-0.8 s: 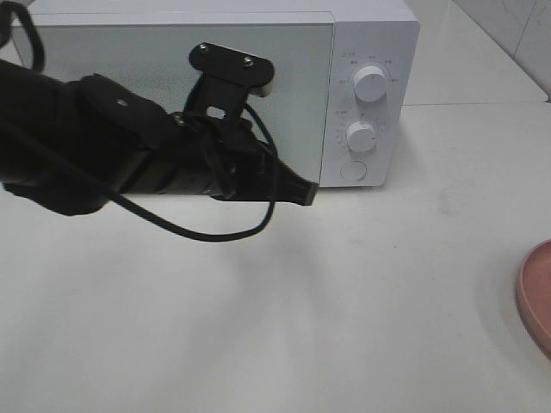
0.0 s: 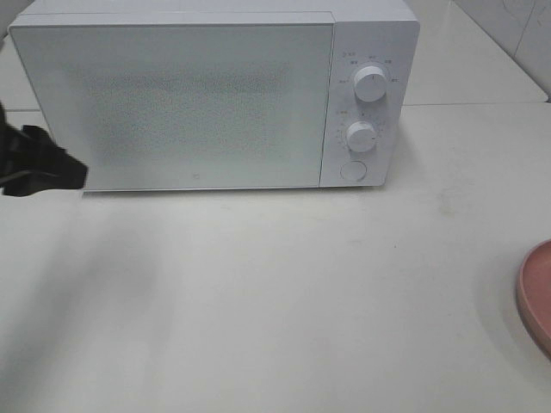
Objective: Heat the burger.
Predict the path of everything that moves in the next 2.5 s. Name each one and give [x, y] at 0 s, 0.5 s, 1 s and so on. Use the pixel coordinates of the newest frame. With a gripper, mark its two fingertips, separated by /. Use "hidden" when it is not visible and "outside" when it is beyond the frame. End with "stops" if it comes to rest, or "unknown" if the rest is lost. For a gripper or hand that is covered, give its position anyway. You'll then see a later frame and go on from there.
robot gripper: [83, 186]/[87, 169] [3, 200]/[9, 180] outside outside outside outside

